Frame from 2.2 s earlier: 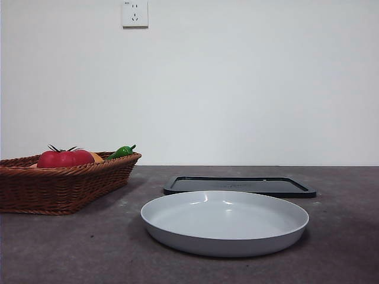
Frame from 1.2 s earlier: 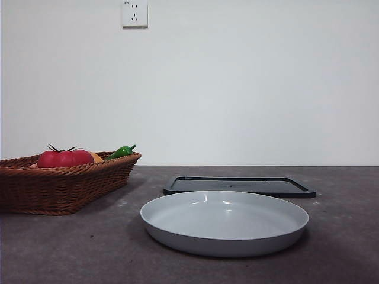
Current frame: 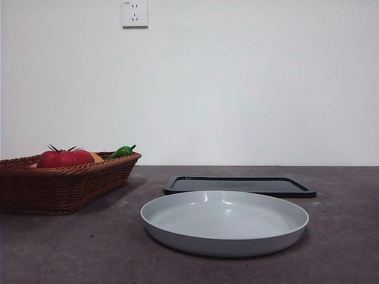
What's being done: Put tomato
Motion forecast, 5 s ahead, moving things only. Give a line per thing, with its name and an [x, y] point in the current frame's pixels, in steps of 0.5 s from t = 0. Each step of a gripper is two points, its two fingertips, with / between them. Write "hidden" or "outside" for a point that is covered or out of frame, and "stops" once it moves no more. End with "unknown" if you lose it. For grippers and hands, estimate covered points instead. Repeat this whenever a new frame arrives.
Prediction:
red tomato: [65, 171] [65, 171] [65, 171] [65, 171] [65, 171] [65, 171] [65, 171] [65, 171] [65, 171] [69, 155] [95, 102]
left gripper: outside outside outside [58, 52]/[11, 78] [77, 107]/[34, 121] [88, 138]/[46, 147] [93, 154]/[50, 159] [95, 158]/[52, 162] [93, 159]/[54, 161] [92, 144]/[57, 145] [115, 88]/[76, 94]

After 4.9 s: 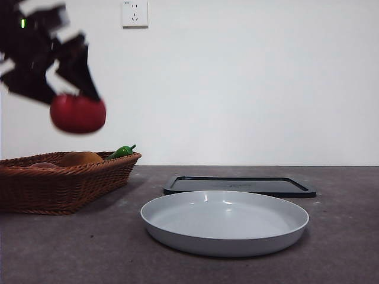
red tomato: [78, 113] [136, 75] [199, 135] [218, 192] [218, 198] stops
left gripper: [99, 101]/[60, 104] [156, 56]/[114, 70] [223, 115]/[179, 123] [247, 175]/[200, 177] [244, 160]/[195, 168] [197, 92]/[155, 113] [104, 17]/[65, 46] [53, 0]/[16, 22] [51, 0]/[15, 15] stops
right gripper: outside outside outside outside outside outside outside [343, 0]/[366, 21] [293, 14]/[325, 48] [221, 103]/[263, 122] [192, 154]/[240, 161]

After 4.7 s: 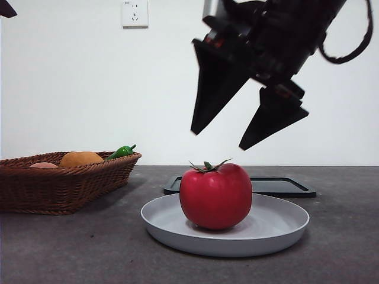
red tomato: [216, 196] [216, 196] [214, 181] [214, 124] [236, 136] [232, 169] stops
right gripper: [194, 133]/[241, 149] [191, 173]/[240, 173] [188, 189]/[237, 177] [191, 128]/[234, 121] [219, 139]/[252, 135] [215, 172]/[249, 168] [214, 158]/[252, 158] [227, 98]/[266, 104] outside outside outside

